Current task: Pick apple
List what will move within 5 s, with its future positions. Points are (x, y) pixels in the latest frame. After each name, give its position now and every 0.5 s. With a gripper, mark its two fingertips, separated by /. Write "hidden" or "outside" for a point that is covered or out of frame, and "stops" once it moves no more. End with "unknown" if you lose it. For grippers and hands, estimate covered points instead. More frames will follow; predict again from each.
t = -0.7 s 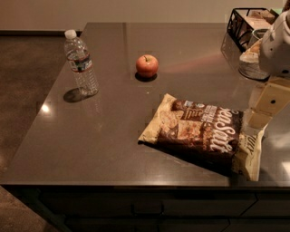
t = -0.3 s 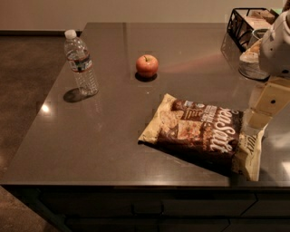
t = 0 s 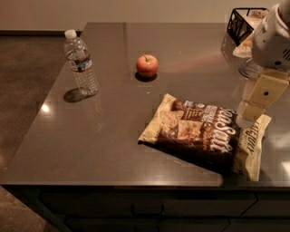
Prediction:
red apple: (147, 66) (147, 66) (147, 66) (147, 66) (147, 66) (147, 66) (147, 66) (147, 66) (146, 67) (146, 64) (151, 54)
robot gripper: (243, 124)/(235, 53) (220, 102)/(217, 40) (197, 87)/(202, 34) (174, 75)/(189, 32) (158, 73)/(176, 35) (147, 75)/(165, 42) (135, 77)/(154, 48) (132, 77)/(149, 51) (135, 73)/(148, 56) (139, 67)/(148, 56) (143, 58)/(153, 46)

